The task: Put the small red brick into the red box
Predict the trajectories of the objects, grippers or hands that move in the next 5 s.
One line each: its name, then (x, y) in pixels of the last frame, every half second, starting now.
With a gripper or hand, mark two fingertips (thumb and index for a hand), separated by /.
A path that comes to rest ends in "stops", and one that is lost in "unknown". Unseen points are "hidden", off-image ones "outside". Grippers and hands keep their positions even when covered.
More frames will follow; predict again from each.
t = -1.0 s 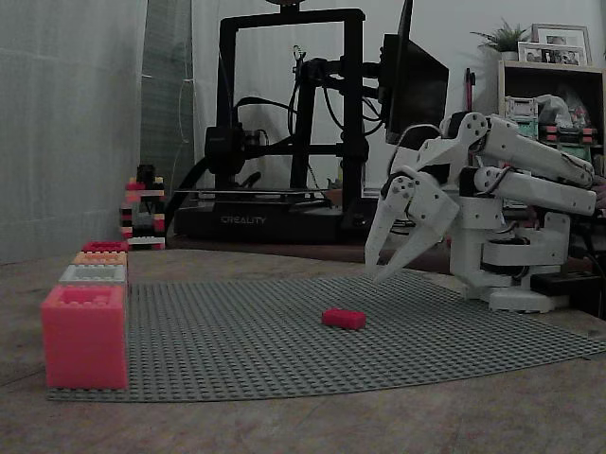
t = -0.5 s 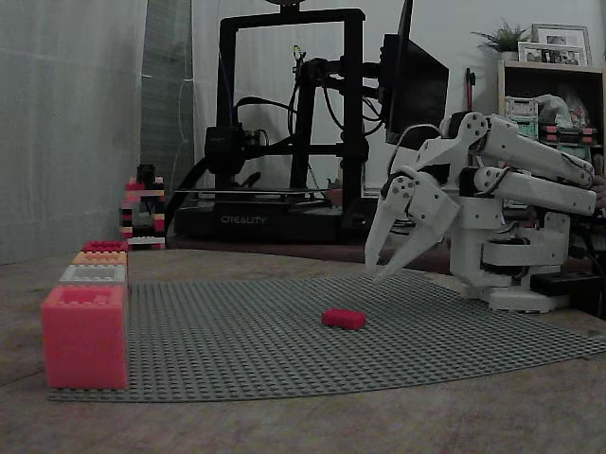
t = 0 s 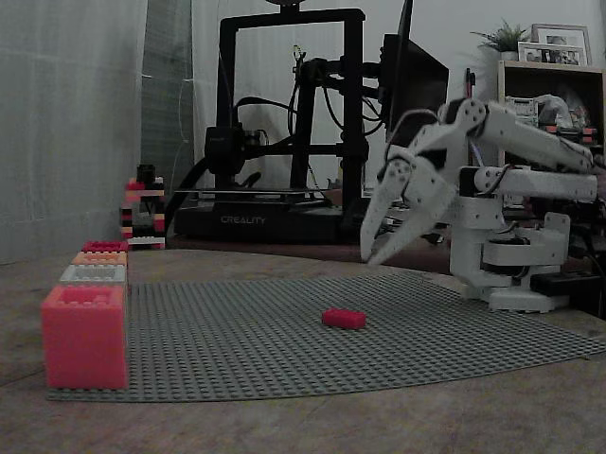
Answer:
small red brick: (344, 319) (344, 319) (344, 319) (322, 301) (300, 282) (186, 201) (144, 203) (116, 207) hidden hidden hidden
human hand on the left: outside outside (516, 196)/(511, 192) (507, 191)/(501, 188) (498, 187)/(491, 183) (478, 176)/(471, 168) (473, 175)/(465, 167) (469, 175)/(461, 167) (469, 169)/(462, 158) (489, 138)/(483, 129) (548, 184)/(544, 180)
human hand on the right: outside outside (579, 135)/(567, 135) (576, 135)/(564, 134) (573, 134)/(561, 134) (559, 137)/(547, 138) (546, 136)/(532, 148) (538, 138)/(524, 154) (541, 134)/(526, 151) (568, 133)/(555, 139) (597, 161)/(588, 166)
gripper: (366, 259)/(366, 259) (354, 257)/(347, 255) (348, 308)/(330, 310) (345, 325)/(327, 328) (338, 322)/(331, 323) (188, 213)/(179, 206) (133, 205)/(127, 197) (116, 214)/(111, 206) (112, 220)/(97, 199) (147, 190)/(147, 189) (348, 228)/(348, 228)

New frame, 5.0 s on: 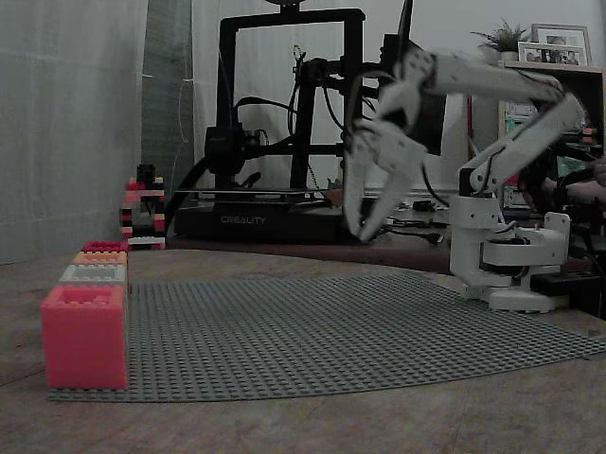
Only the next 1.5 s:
gripper: (348, 228)/(348, 228) (369, 257)/(369, 257) (370, 263)/(370, 263) (370, 263)/(370, 263)

